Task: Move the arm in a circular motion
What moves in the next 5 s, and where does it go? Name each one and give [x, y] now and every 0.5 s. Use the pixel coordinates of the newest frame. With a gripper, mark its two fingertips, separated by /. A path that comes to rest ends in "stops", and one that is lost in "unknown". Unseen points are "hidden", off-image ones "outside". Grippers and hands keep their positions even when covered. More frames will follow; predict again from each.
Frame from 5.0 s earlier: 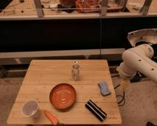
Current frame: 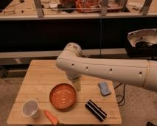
robot's right gripper: [77, 91]/[71, 74] [79, 89]/[72, 72] [76, 84]/[70, 68] [77, 86]/[71, 70] [74, 87]/[68, 71] [80, 87]/[74, 71] [74, 87]/[68, 71] [75, 87]/[69, 72] [79, 86]/[73, 71] [75, 87]/[69, 71] [77, 86]/[70, 71]

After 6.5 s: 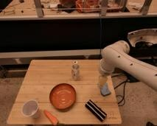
robot's right gripper: [99, 87]/[97, 69] [98, 97]/[96, 78] [84, 98]/[82, 78] [73, 87]/[69, 70] [73, 74]/[67, 60] [81, 68]/[76, 54] [97, 72]/[94, 56] [110, 87]/[108, 69] [104, 96]/[102, 77] [85, 98]/[82, 79] [70, 88]/[65, 72]

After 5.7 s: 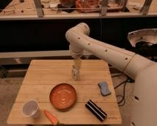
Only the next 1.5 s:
robot's right gripper: [77, 70]/[71, 56] [93, 71]/[88, 56] [107, 81]/[103, 65] [105, 97]/[101, 77]

